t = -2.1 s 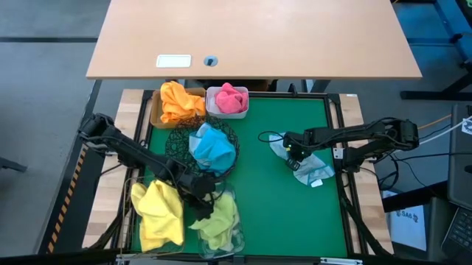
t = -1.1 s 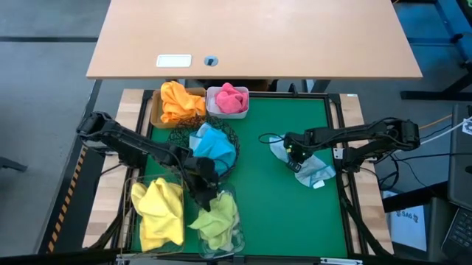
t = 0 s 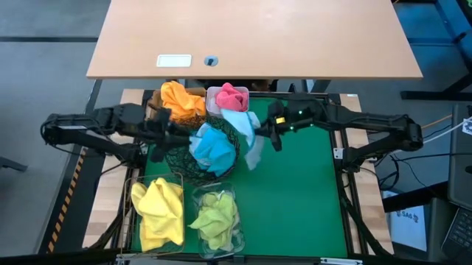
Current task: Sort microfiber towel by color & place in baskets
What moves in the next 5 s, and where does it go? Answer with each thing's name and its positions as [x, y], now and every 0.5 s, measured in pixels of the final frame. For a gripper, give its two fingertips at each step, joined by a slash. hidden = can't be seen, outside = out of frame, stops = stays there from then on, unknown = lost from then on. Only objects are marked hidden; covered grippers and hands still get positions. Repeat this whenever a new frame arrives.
light blue microfiber towel: [247, 132] [221, 135] [212, 143] [212, 146] [212, 146] [207, 150] [198, 158] stops
robot's left gripper: [193, 137]/[192, 144] [179, 125]/[179, 133] [176, 133]/[176, 140] [179, 138]/[179, 145] [186, 142]/[186, 149] stops
robot's right gripper: [253, 134]/[253, 132] [225, 127]/[225, 125] [211, 132]/[211, 130] [209, 136]/[210, 135] [210, 136]/[210, 134] [210, 141]/[210, 132] [227, 138]/[222, 128] [271, 124]/[270, 112] [298, 133]/[297, 123] [293, 146]/[293, 136] [294, 151]/[292, 141]

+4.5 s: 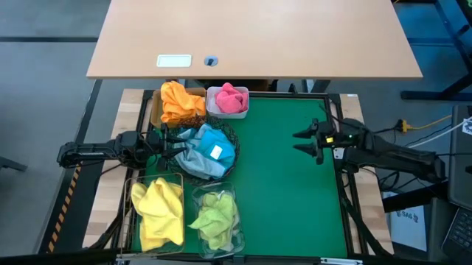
robot's right gripper: [293, 146]/[293, 136] [294, 151]/[292, 141] [293, 148]/[293, 139] [293, 144]/[294, 135] [293, 142]/[293, 141] [297, 145]/[297, 144] stops

